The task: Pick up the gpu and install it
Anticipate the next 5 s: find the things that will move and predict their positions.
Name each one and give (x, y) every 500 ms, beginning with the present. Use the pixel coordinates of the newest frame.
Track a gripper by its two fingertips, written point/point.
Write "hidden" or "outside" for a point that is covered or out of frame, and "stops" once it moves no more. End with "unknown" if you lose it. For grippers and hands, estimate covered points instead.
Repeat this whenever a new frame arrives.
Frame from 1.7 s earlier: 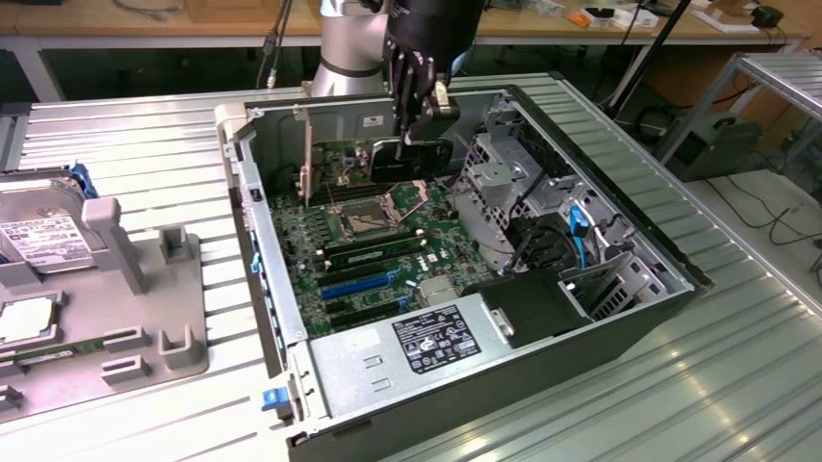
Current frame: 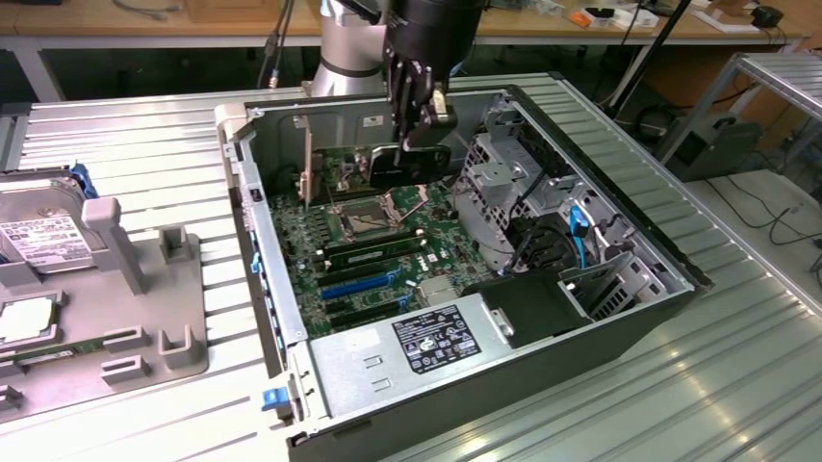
green graphics card with black fan: (374, 169) (374, 170) (374, 171) (373, 172) (373, 174) (373, 175) (373, 176) (374, 180) (377, 184) (379, 189) (381, 195)
gripper: (398, 149)/(403, 159) (398, 150)/(403, 160) (398, 150)/(403, 160) (398, 151)/(403, 161) (397, 155)/(402, 165) (397, 155)/(402, 165) (397, 155)/(402, 165) (398, 157)/(403, 168) (400, 162)/(406, 172) (403, 167)/(408, 177) (405, 171)/(411, 182)

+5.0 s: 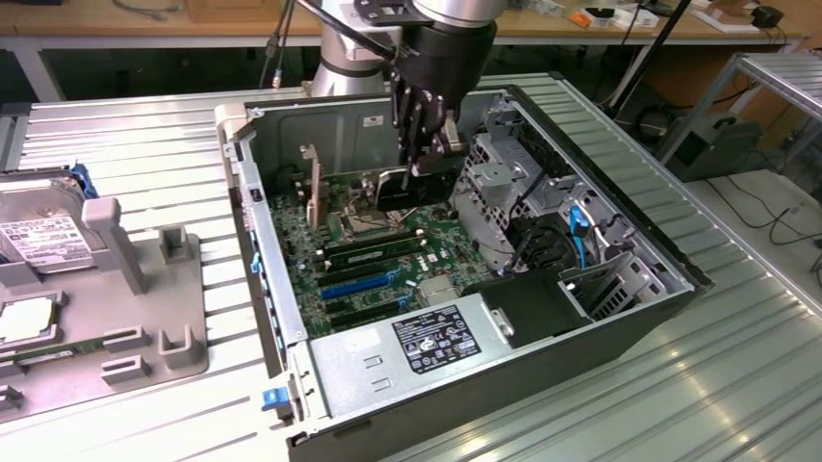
green graphics card with black fan: (381, 195) (383, 198) (383, 200) (384, 201) (383, 204) (383, 207) (383, 210) (383, 213) (382, 217) (381, 220) (379, 223)
gripper: (405, 171)/(411, 182) (407, 175)/(412, 185) (407, 176)/(413, 187) (407, 176)/(413, 187) (407, 179)/(412, 190) (406, 182)/(412, 193) (406, 185)/(411, 196) (407, 189)/(412, 200) (407, 192)/(412, 203) (406, 195)/(411, 206) (403, 198)/(408, 209)

